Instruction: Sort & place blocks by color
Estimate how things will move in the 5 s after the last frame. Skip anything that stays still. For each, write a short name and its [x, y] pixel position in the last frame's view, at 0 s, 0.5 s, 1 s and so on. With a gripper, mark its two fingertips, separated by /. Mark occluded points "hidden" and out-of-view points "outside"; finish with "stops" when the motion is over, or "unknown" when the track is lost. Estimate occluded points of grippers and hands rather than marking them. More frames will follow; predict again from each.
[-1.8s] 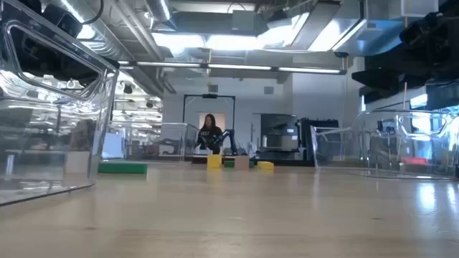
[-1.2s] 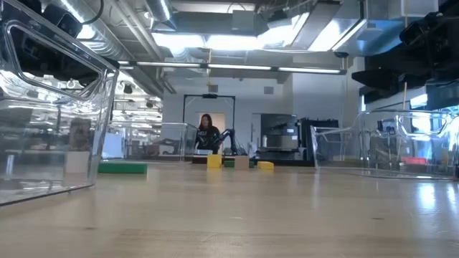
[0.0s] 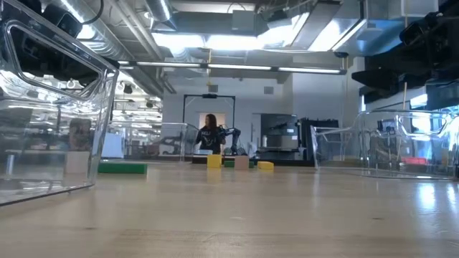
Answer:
robot's right gripper: [367, 63]/[351, 78] [367, 63]/[351, 78] [367, 63]/[351, 78] [367, 63]/[351, 78] [367, 63]/[351, 78] [367, 63]/[351, 78] outside outside outside outside outside

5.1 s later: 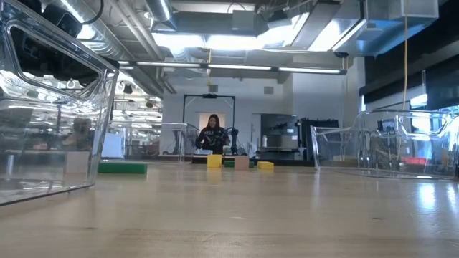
green rectangular block: hidden hidden hidden hidden [313, 49] [315, 53] [319, 60] [323, 67] [373, 124] [379, 150] [378, 163]
robot's right gripper: outside outside outside outside [344, 38]/[340, 49] [267, 9]/[266, 16] [266, 12]/[265, 19] [315, 70]/[317, 71] [366, 138]/[368, 138] [364, 154]/[363, 154] [367, 169]/[365, 169]

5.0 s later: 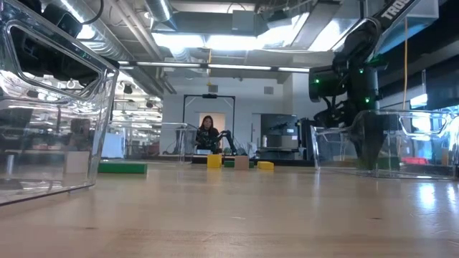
robot's left gripper: [119, 66]/[119, 66] [119, 66]/[119, 66] [119, 66]/[119, 66] [119, 66]/[119, 66] [119, 66]/[119, 66] [119, 66]/[119, 66] [119, 66]/[119, 66] [119, 66]/[119, 66] [119, 66]/[119, 66] [120, 46]/[120, 46] [122, 4]/[122, 4]
robot's right gripper: [367, 169]/[365, 169] [370, 168]/[364, 165] [378, 141]/[369, 141] [330, 50]/[326, 71] [313, 12]/[305, 38] stops

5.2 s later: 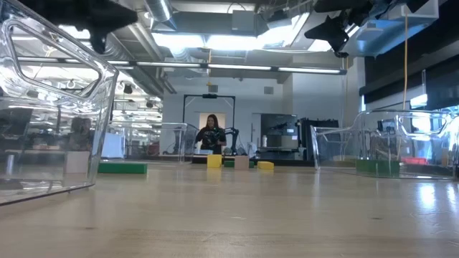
flat green block: [121, 168] [121, 168] [121, 168] [121, 168] [121, 168] [121, 168] [121, 168] [130, 153] [176, 79] [221, 30] [229, 24]
natural wooden cube: [77, 163] [77, 163] [77, 163] [77, 163] [77, 163] [77, 163] [77, 163] [70, 162] [42, 161] stops
robot's left gripper: [140, 20]/[140, 17] [148, 62]/[144, 47] [143, 122]/[134, 120] [128, 158]/[115, 166] [114, 169]/[99, 176] [102, 170]/[84, 176] [100, 170]/[81, 175] [102, 157]/[95, 158] [178, 81]/[179, 77] [224, 34]/[226, 27] [235, 31]/[237, 23]
robot's right gripper: [314, 11]/[305, 36] [315, 11]/[305, 36] [315, 12]/[306, 38] [315, 13]/[306, 38] [315, 13]/[306, 38] [315, 13]/[306, 38] [315, 13]/[306, 38] [310, 5]/[301, 30] outside/[278, 16] outside/[240, 25] [231, 0]/[229, 28]

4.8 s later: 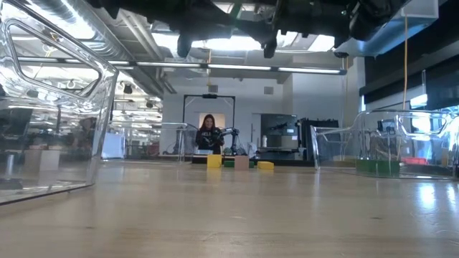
flat green block: [229, 24] [230, 24] [231, 24] [326, 70] [386, 107] [390, 132] [394, 156] [396, 169] stops
robot's left gripper: [231, 32]/[233, 24] [235, 31]/[237, 24] [235, 31]/[237, 19] [196, 16]/outside [182, 16]/outside [182, 13]/outside [182, 14]/outside [182, 13]/outside [182, 12]/outside [182, 13]/outside [183, 8]/outside
robot's right gripper: outside/[230, 23] outside/[230, 22] [234, 5]/[232, 16] [302, 44]/[302, 51] [364, 112]/[366, 114] [383, 155]/[383, 155] [382, 160]/[383, 160] [382, 159]/[385, 161] [381, 147]/[384, 150] [377, 144]/[381, 148] [376, 144]/[381, 148]

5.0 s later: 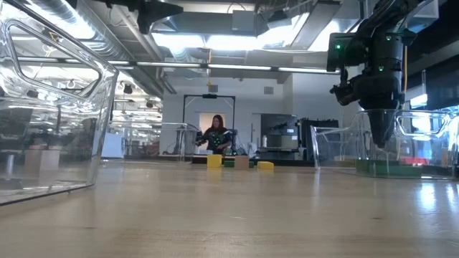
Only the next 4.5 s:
natural wooden cube: [42, 161] [42, 161] [42, 161] [42, 161] [42, 161] [42, 161] [42, 161] [42, 161] [68, 127] [89, 100]
robot's left gripper: [183, 8]/outside [182, 11]/outside [200, 61]/[204, 50] [140, 85]/[135, 77] [66, 129]/[40, 125] [70, 138]/[42, 135] [67, 149]/[32, 147] [59, 163]/[23, 162] [58, 160]/[43, 159] [132, 86]/[126, 80]
robot's right gripper: [376, 144]/[381, 148] [356, 113]/[361, 118] [298, 47]/[304, 59] [298, 49]/[305, 60] [298, 49]/[305, 60] [299, 50]/[305, 61] [299, 50]/[305, 61] [299, 50]/[305, 61] [299, 50]/[305, 61] [295, 41]/[300, 55]

